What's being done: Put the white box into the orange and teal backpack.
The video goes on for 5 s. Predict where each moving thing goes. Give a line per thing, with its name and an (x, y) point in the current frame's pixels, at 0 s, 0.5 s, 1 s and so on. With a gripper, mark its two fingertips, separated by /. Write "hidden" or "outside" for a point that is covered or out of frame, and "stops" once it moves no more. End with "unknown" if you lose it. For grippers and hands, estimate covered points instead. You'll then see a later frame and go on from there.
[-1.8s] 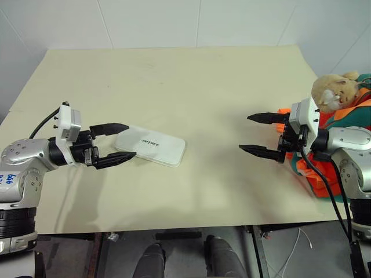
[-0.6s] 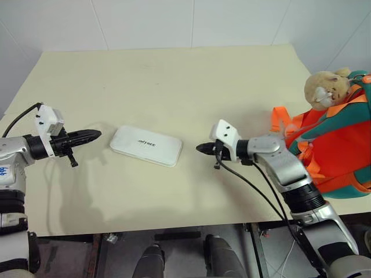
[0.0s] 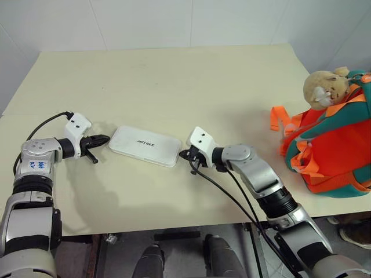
white plastic box: (146, 146) (151, 146) (155, 150) (157, 153) (157, 153) (157, 153) (157, 153) (157, 153) (164, 151) (175, 150) (178, 151)
left gripper: (110, 137)/(110, 139) (122, 147)/(122, 149) (129, 157)/(129, 160) (120, 160)/(119, 162) (122, 159)/(121, 161) (135, 157)/(135, 159) (126, 154)/(126, 156) (111, 151)/(111, 153) (128, 153)/(128, 155) (141, 153)/(141, 155) (134, 154)/(136, 159)
right gripper: (179, 153)/(179, 155) (187, 152)/(187, 154) (195, 152)/(195, 154) (194, 152)/(194, 154) (193, 152)/(193, 154) (192, 152)/(192, 154) (192, 153)/(192, 154) (192, 153)/(192, 155) (198, 152)/(198, 154) (209, 151)/(209, 153) (220, 149)/(218, 155)

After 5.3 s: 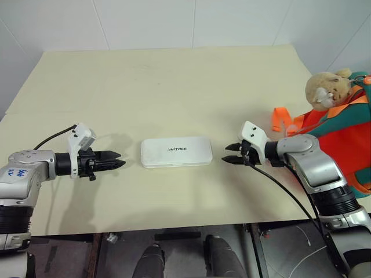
white plastic box: (176, 152) (176, 152) (177, 151) (178, 150) (177, 149) (178, 147) (178, 146) (177, 136) (177, 123) (183, 116) (181, 117)
orange and teal backpack: (340, 140) (339, 139) (340, 140) (343, 142) (343, 142) (343, 142) (343, 142) (344, 143) (346, 144) stops
beige plush hamster keychain: (329, 91) (326, 90) (329, 91) (333, 93) (334, 93) (333, 93) (332, 92) (334, 93) (337, 93) stops
left gripper: (121, 155)/(126, 163) (126, 150)/(131, 151) (140, 154)/(146, 153) (148, 150)/(154, 147) (152, 148)/(158, 144) (155, 148)/(160, 145) (158, 148)/(162, 145) (157, 140)/(160, 138) (157, 129)/(159, 126) (162, 122)/(165, 119) (160, 123)/(163, 120)
right gripper: (225, 148)/(221, 159) (225, 139)/(217, 158) (219, 146)/(210, 163) (213, 151)/(203, 168) (212, 151)/(202, 167) (212, 151)/(202, 167) (213, 151)/(202, 168) (232, 137)/(216, 155) (256, 119)/(234, 138) (321, 139)/(284, 144) (324, 137)/(287, 141)

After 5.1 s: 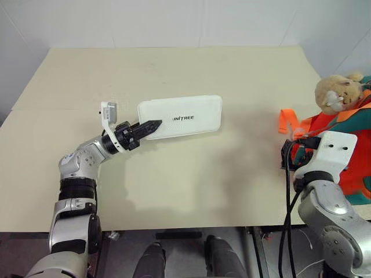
white plastic box: (180, 117) (175, 114) (167, 114) (162, 113) (158, 113) (156, 115) (157, 116) (158, 116) (160, 117) (161, 118) (150, 116)
orange and teal backpack: (347, 144) (345, 141) (341, 136) (332, 129) (329, 125) (330, 126) (329, 126) (329, 126) (329, 126) (327, 124) (296, 107)
beige plush hamster keychain: (339, 94) (335, 88) (326, 82) (324, 65) (322, 62) (319, 67) (319, 67) (319, 67) (319, 67) (319, 65) (281, 50)
left gripper: (159, 123)/(162, 120) (155, 121)/(158, 118) (148, 121)/(151, 118) (143, 120)/(146, 117) (140, 121)/(143, 118) (137, 123)/(140, 120) (139, 124)/(142, 121) (139, 124)/(142, 121) (140, 124)/(143, 121) (142, 125)/(145, 122) (132, 123)/(135, 120)
right gripper: (325, 137)/(288, 140) (328, 126)/(291, 126) (324, 121)/(294, 119) (317, 108)/(290, 107) (315, 104)/(290, 103) (317, 107)/(290, 105) (314, 107)/(284, 103) (314, 106)/(281, 99) (314, 103)/(283, 97) (307, 100)/(290, 95) (263, 92)/(256, 88)

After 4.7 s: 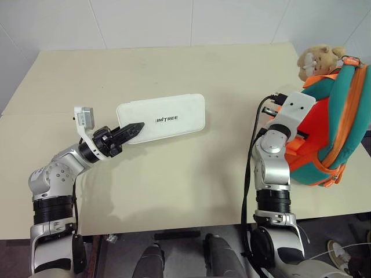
white plastic box: (161, 119) (143, 113) (120, 108) (86, 102) (94, 97) (123, 64) (136, 67) (157, 82) (193, 96) hidden hidden
orange and teal backpack: (326, 123) (276, 96) (233, 92) (219, 106) (221, 113) (220, 123) (221, 121) (222, 120) (222, 121) (223, 123) (213, 126)
beige plush hamster keychain: (319, 63) (255, 41) (196, 50) (184, 78) (189, 92) (188, 117) (188, 109) (189, 110) (187, 114) (181, 113) (177, 121)
left gripper: (142, 126)/(145, 123) (125, 121)/(128, 118) (103, 116)/(105, 113) (68, 110)/(70, 107) (71, 107)/(74, 104) (94, 81)/(97, 75) (109, 82)/(113, 79) (131, 90)/(136, 93) (169, 95)/(173, 105) (189, 111)/(192, 120) (182, 104)/(186, 126)
right gripper: (304, 99)/(293, 96) (236, 87)/(231, 83) (205, 107)/(201, 105) (223, 137)/(219, 136) (226, 146)/(223, 146) (224, 160)/(220, 162) (222, 159)/(219, 161) (220, 159)/(217, 161) (217, 159)/(214, 161) (214, 159)/(210, 161) (211, 160)/(208, 161)

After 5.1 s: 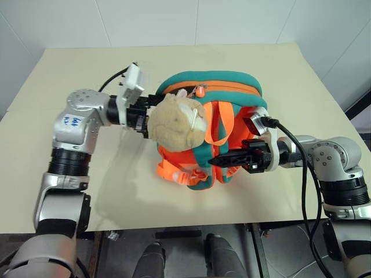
orange and teal backpack: (210, 127) (208, 125) (207, 125) (208, 125) (205, 125) (207, 124) (207, 123) (207, 123) (203, 125) (198, 126) (195, 126)
beige plush hamster keychain: (177, 123) (178, 124) (178, 125) (187, 127) (214, 130) (195, 126) (197, 118) (189, 111) (146, 106) (110, 108) (115, 127)
left gripper: (179, 102)/(184, 127) (145, 94)/(144, 121) (153, 98)/(145, 125) (184, 109)/(180, 141) (193, 124)/(183, 159) (200, 120)/(203, 151) (202, 118)/(207, 134) (194, 114)/(200, 121) (152, 109)/(158, 115) (117, 111)/(121, 116) (121, 129)/(126, 133)
right gripper: (211, 160)/(208, 162) (209, 157)/(205, 158) (208, 155)/(204, 156) (205, 154)/(201, 155) (204, 155)/(201, 156) (203, 154)/(199, 155) (203, 154)/(199, 155) (203, 154)/(199, 156) (201, 156)/(197, 158) (199, 158)/(196, 159) (198, 158)/(194, 159)

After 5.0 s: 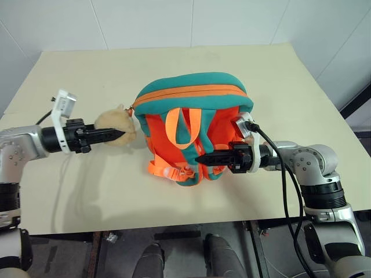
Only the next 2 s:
orange and teal backpack: (195, 126) (202, 128) (203, 123) (206, 122) (209, 122)
beige plush hamster keychain: (115, 127) (139, 147) (136, 140) (139, 136) (141, 141)
left gripper: (121, 129)/(126, 133) (142, 147)/(148, 152) (136, 137)/(146, 149) (112, 142)/(119, 167) (118, 131)/(122, 158)
right gripper: (198, 158)/(194, 159) (198, 159)/(194, 160) (203, 156)/(199, 160) (216, 155)/(214, 180) (268, 133)/(261, 162)

